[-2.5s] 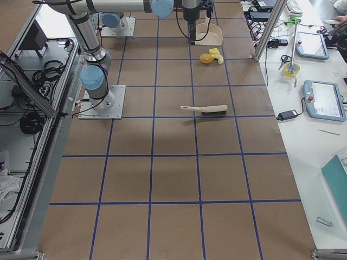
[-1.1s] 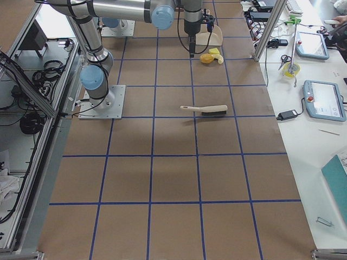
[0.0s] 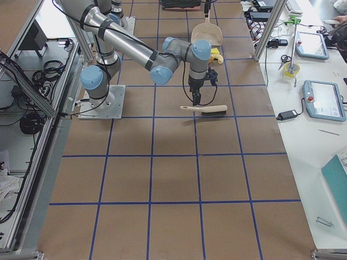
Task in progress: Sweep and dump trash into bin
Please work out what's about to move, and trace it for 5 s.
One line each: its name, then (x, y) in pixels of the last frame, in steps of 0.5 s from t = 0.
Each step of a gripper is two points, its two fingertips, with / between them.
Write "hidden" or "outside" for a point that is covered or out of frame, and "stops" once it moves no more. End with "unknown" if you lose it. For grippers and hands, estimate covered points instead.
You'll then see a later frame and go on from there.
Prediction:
beige hand brush with black bristles: (208, 110) (208, 110) (208, 110) (208, 110) (208, 110) (208, 110) (208, 109) (209, 108) (212, 99) (218, 82) (219, 72)
robot's left gripper: (211, 10)/(207, 17) (214, 13)/(205, 18) (214, 14)/(203, 15) (214, 17)/(203, 17) (213, 18)/(202, 18) (211, 20)/(201, 20) (210, 20)/(204, 21) stops
robot's right gripper: (192, 94)/(195, 107) (193, 102)/(196, 115) (190, 104)/(194, 116) (188, 104)/(191, 116) (188, 106)/(190, 115) (189, 107)/(191, 115) (190, 107)/(191, 114) (190, 109)/(190, 112) (196, 98)/(196, 101) (202, 78)/(202, 81) (204, 68)/(204, 71)

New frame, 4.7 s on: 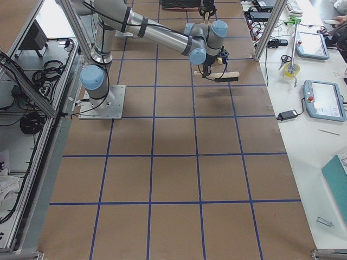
beige hand brush with black bristles: (220, 76) (218, 70) (216, 64) (213, 61) (210, 56) (209, 51) (208, 45) (206, 40) (207, 40) (208, 40) (209, 42)
orange bread roll: hidden hidden (207, 58) (207, 56) (205, 52) (204, 46) (202, 40) (199, 37) stops
yellow sponge piece: hidden hidden (214, 51) (214, 51) (215, 48) (213, 42) (212, 37) (211, 32) stops
pale curved food scrap: (219, 58) (219, 58) (218, 58) (218, 57) (216, 53) (215, 47) (213, 41) (212, 37) stops
robot's right gripper: (203, 74)/(204, 78) (203, 66)/(203, 68) (202, 62)/(202, 64) (199, 59)/(199, 61) (195, 53)/(195, 56) (194, 47)/(194, 49) (193, 40)/(193, 43) (193, 35)/(192, 38) (191, 28)/(190, 31) (194, 32)/(194, 35) (195, 35)/(194, 37)

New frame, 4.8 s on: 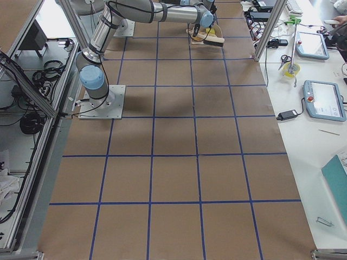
beige hand brush with black bristles: (209, 40) (210, 47) (212, 53) (213, 63) (214, 82) (215, 100) (214, 106) (214, 109) (211, 109) (209, 110) (207, 110)
beige dustpan: (207, 32) (210, 30) (212, 27) (214, 25) hidden hidden hidden hidden hidden hidden hidden
robot's left gripper: (209, 19)/(205, 19) (209, 19)/(205, 19) (210, 20)/(206, 20) (210, 15)/(206, 15) (204, 1)/(200, 2) outside outside outside outside outside outside
robot's right gripper: (195, 34)/(194, 36) (198, 40)/(198, 42) (197, 50)/(197, 53) (194, 73)/(194, 76) (194, 92)/(194, 95) (197, 101)/(197, 104) (197, 103)/(198, 107) (196, 104)/(197, 108) (196, 105)/(196, 108) (195, 104)/(195, 110) (198, 98)/(198, 110)

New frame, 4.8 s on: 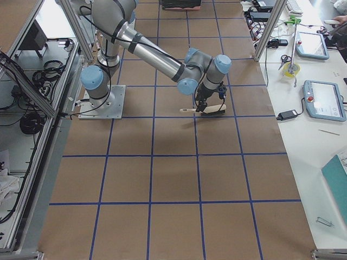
beige dustpan: hidden hidden hidden hidden hidden hidden (212, 9) (213, 20) (214, 27) (211, 31) (209, 32)
robot's left gripper: outside outside outside outside outside outside outside (216, 10)/(212, 10) (214, 15)/(210, 16) (211, 17)/(207, 17) (210, 20)/(206, 19)
robot's right gripper: (196, 101)/(197, 111) (200, 89)/(200, 101) (205, 62)/(205, 74) (202, 45)/(203, 55) (195, 40)/(196, 51) (193, 37)/(194, 49) (192, 39)/(193, 50) (191, 41)/(191, 52) (189, 43)/(189, 54) stops

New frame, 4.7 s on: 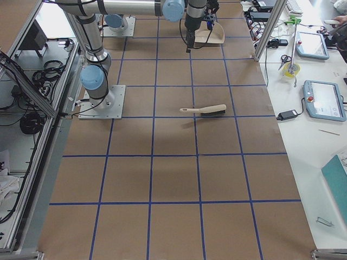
robot's left gripper: (210, 18)/(206, 18) (210, 20)/(206, 20) (209, 19)/(206, 19) (209, 19)/(205, 19) (210, 20)/(203, 20) (213, 15)/(202, 15) (208, 3)/(197, 5) outside outside outside outside

